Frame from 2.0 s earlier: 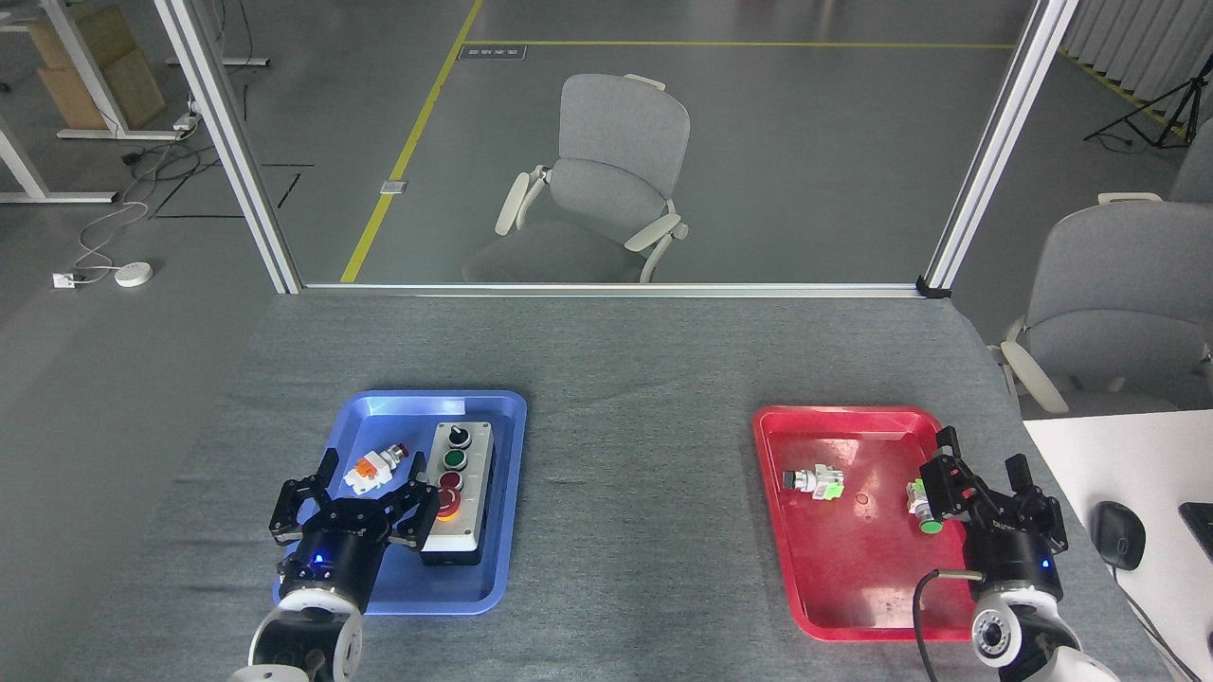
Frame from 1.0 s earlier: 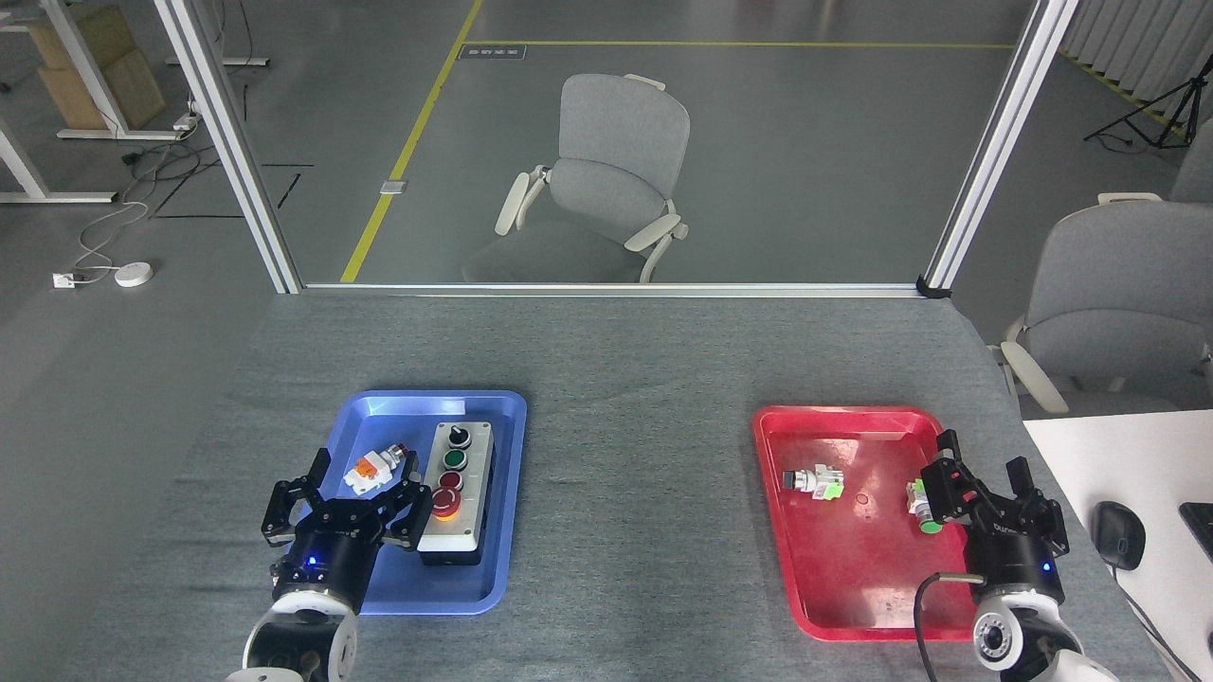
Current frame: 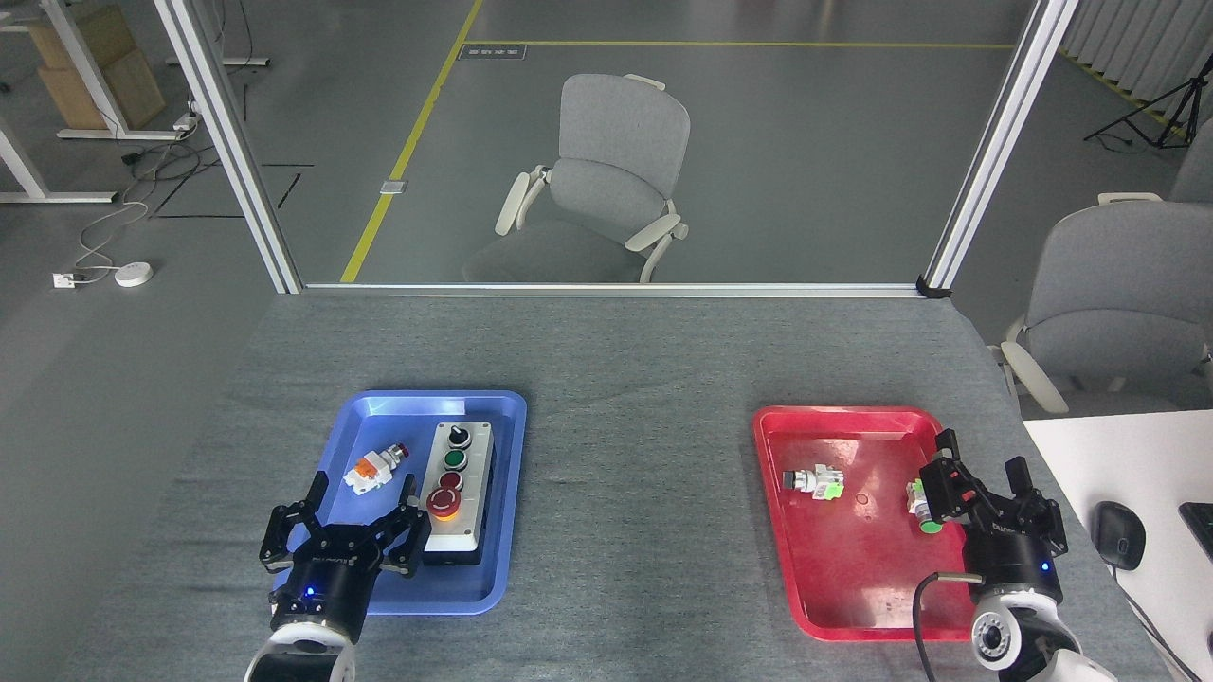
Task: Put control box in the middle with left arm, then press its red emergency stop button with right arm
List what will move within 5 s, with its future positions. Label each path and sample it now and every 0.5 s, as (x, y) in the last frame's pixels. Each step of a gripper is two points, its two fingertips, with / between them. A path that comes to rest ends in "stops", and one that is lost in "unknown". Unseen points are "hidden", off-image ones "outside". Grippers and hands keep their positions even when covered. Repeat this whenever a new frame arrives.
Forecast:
grey control box with buttons: (455, 493) (455, 493) (455, 493) (452, 493) (447, 493) (444, 491) (449, 484) (471, 470) (601, 457) (637, 494) (602, 485)
robot's left gripper: (322, 473)/(403, 474) (378, 510)/(457, 513) (402, 515)/(478, 517) (391, 519)/(464, 519) (389, 522)/(453, 521) (393, 506)/(459, 506) (418, 502)/(443, 503) (455, 485)/(455, 485) (588, 466)/(588, 466) (627, 505)/(627, 505) (588, 494)/(588, 494)

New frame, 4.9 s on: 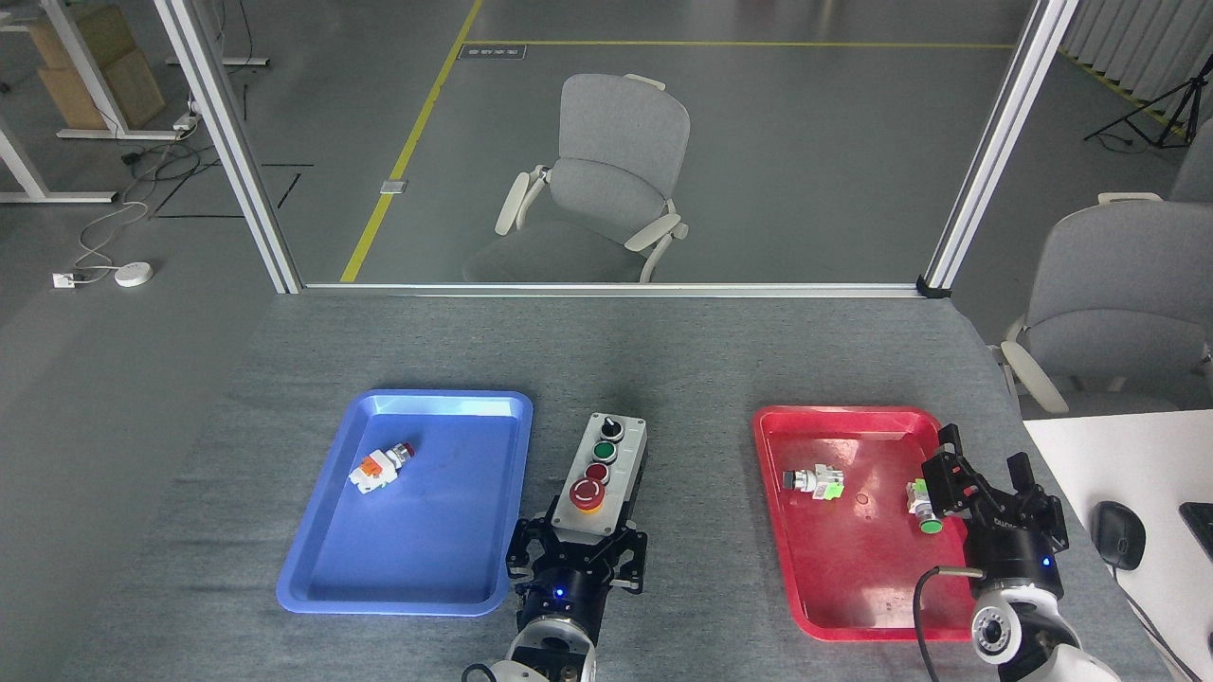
grey control box with buttons: (601, 481) (606, 504) (633, 526) stops
robot's left gripper: (590, 493)/(590, 493) (596, 517)/(596, 517) (582, 539)/(654, 544) (568, 543)/(644, 542) (477, 533)/(557, 532) (358, 497)/(433, 503) (349, 493)/(423, 506) (352, 495)/(425, 508) (352, 495)/(425, 508) (349, 493)/(423, 506) (324, 492)/(400, 501)
robot's right gripper: (1013, 447)/(949, 424) (1011, 445)/(946, 422) (1012, 444)/(947, 422) (1013, 441)/(949, 421) (921, 406)/(921, 406) (722, 415)/(722, 415) (635, 500)/(635, 500) (628, 536)/(628, 536) (616, 546)/(616, 546) (619, 530)/(617, 533) (715, 407)/(674, 430)

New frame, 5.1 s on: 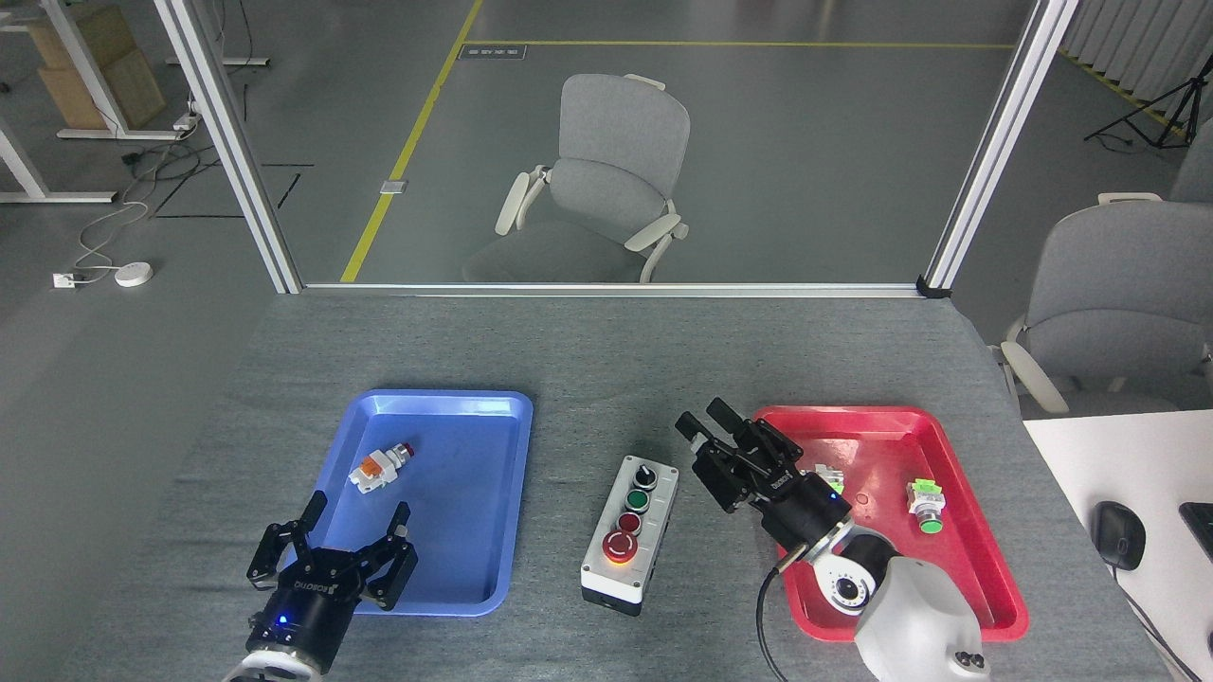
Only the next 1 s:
robot's right gripper: (724, 404)/(683, 425) (851, 411)/(793, 408) (942, 454)/(871, 451)

